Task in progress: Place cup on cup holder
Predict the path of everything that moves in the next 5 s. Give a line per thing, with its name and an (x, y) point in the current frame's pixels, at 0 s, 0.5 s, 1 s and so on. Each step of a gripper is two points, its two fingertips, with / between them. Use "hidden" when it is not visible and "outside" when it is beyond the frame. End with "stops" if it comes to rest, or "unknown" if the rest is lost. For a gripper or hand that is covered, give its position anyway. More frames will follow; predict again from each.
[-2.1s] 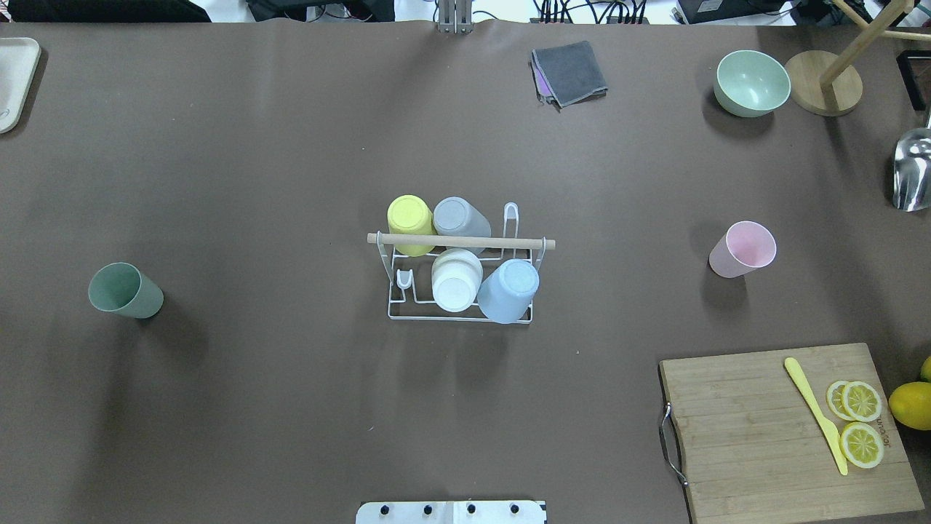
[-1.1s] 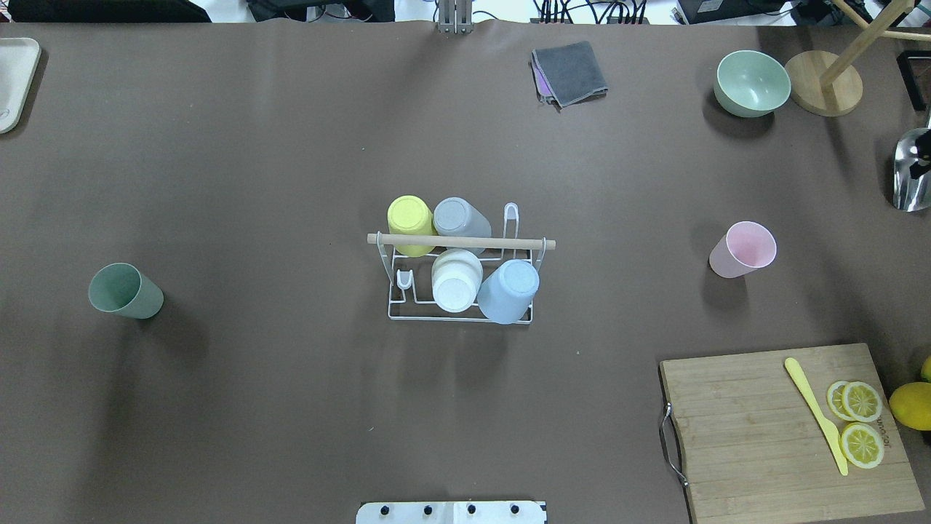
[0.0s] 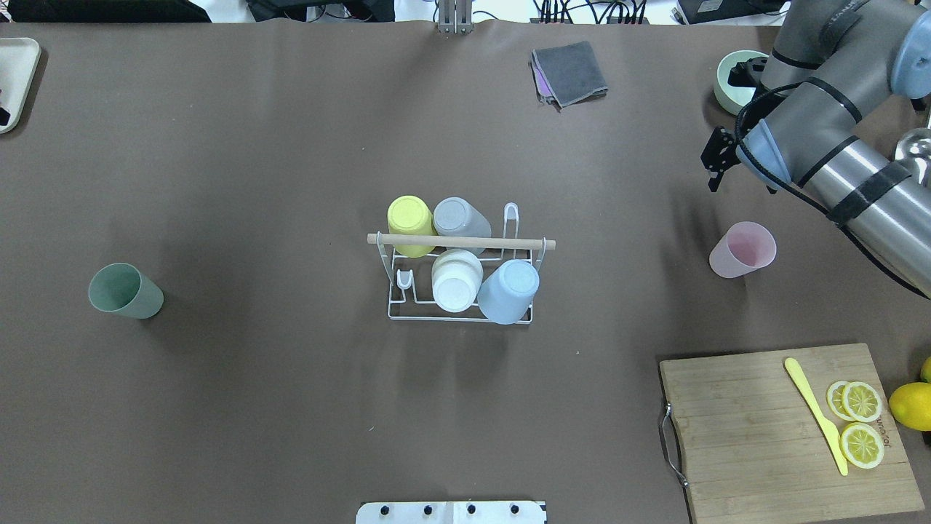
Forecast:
robot's left gripper: outside/(4, 120) outside/(30, 96) (2, 150)/(69, 149) (53, 189)/(115, 185) (90, 222)/(149, 217) (98, 241)/(156, 238) (103, 255)/(161, 253) (104, 271)/(159, 272) (95, 285)/(150, 287) (106, 295)/(161, 296) (117, 307)/(158, 308)
robot's right gripper: (714, 188)/(768, 189) (708, 193)/(760, 191) (716, 204)/(767, 200) (712, 208)/(764, 205) (710, 221)/(761, 219) (707, 229)/(758, 229) (708, 237)/(757, 235) (713, 245)/(761, 243) (713, 253)/(761, 251) (716, 258)/(759, 256) (720, 245)/(758, 244)

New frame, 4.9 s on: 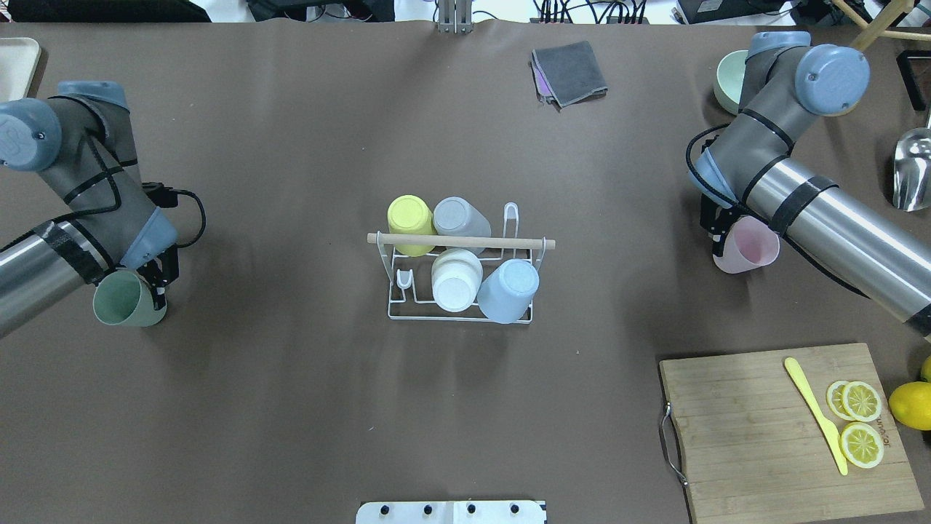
green cup: (130, 298) (122, 292) (108, 224) (100, 151) (111, 85) (124, 31) (167, 42) (244, 95) (312, 172) (381, 248) (397, 259)
pink cup: (746, 245) (759, 207) (745, 172) (740, 140) (783, 119) (820, 98) (817, 84) (769, 87) (696, 102) (624, 116) (582, 128)
robot's left gripper: (118, 306)/(159, 306) (113, 302)/(154, 303) (84, 231)/(126, 229) (99, 158)/(136, 156) (119, 96)/(151, 93) (115, 10)/(144, 8) (162, 29)/(187, 37) (253, 83)/(282, 99) (351, 208)/(385, 230) (384, 245)/(420, 269) (381, 237)/(418, 260)
robot's right gripper: (719, 252)/(757, 251) (730, 214)/(764, 214) (723, 176)/(744, 171) (716, 142)/(720, 134) (764, 117)/(739, 106) (824, 111)/(783, 88) (841, 95)/(794, 65) (778, 98)/(734, 64) (708, 104)/(669, 66) (633, 137)/(600, 96) (578, 153)/(553, 109)

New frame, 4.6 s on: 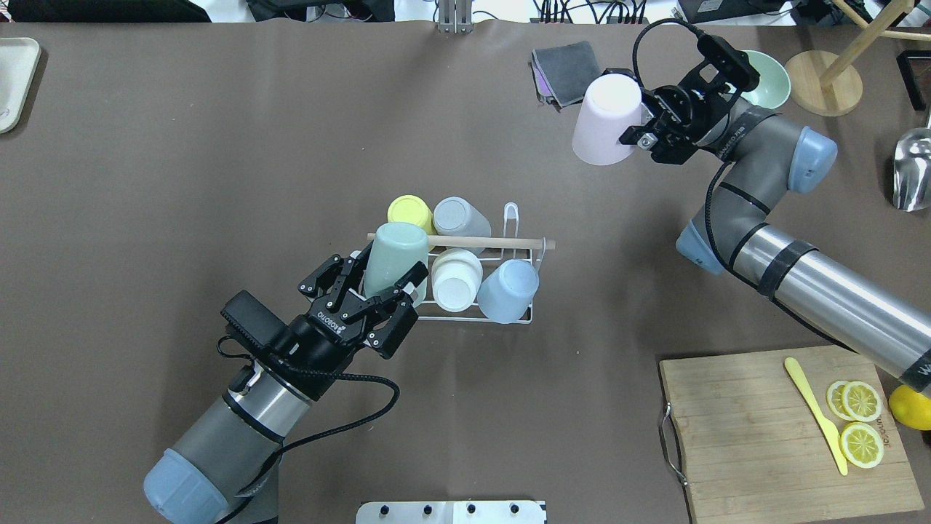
green cup: (396, 265) (397, 257) (399, 249) (401, 252) (403, 267) (406, 282) stops
pink cup: (608, 119) (575, 130) (542, 141) (520, 156) (511, 174) (501, 192) (506, 195) (508, 226) stops
robot's left gripper: (384, 245)/(421, 269) (380, 235)/(417, 257) (386, 228)/(423, 249) (387, 225)/(424, 246) (374, 223)/(425, 252) (328, 163)/(382, 187) (232, 78)/(287, 93) (172, 73)/(224, 84) (91, 101)/(142, 108) outside/(4, 140) outside
robot's right gripper: (619, 140)/(588, 99) (568, 159)/(545, 115) (535, 166)/(516, 122) (517, 181)/(498, 137) (510, 205)/(490, 164) (501, 214)/(481, 173) (507, 214)/(487, 173) (513, 218)/(487, 166) (529, 176)/(503, 122) (581, 87)/(548, 74) (624, 22)/(619, 71)

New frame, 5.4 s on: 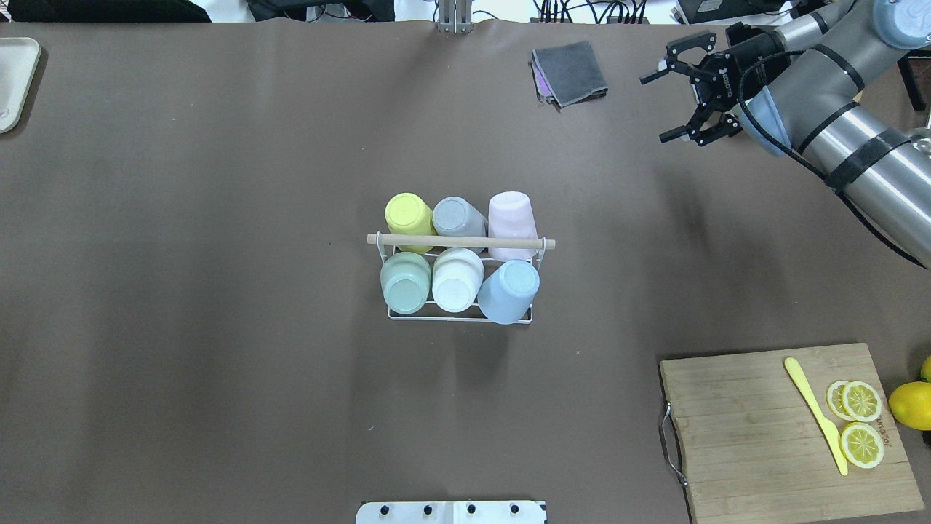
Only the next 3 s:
robot's right gripper: (642, 90)/(662, 141) (719, 163)/(763, 199) (817, 231)/(870, 242) (871, 277)/(918, 270) (918, 244)/outside outside outside

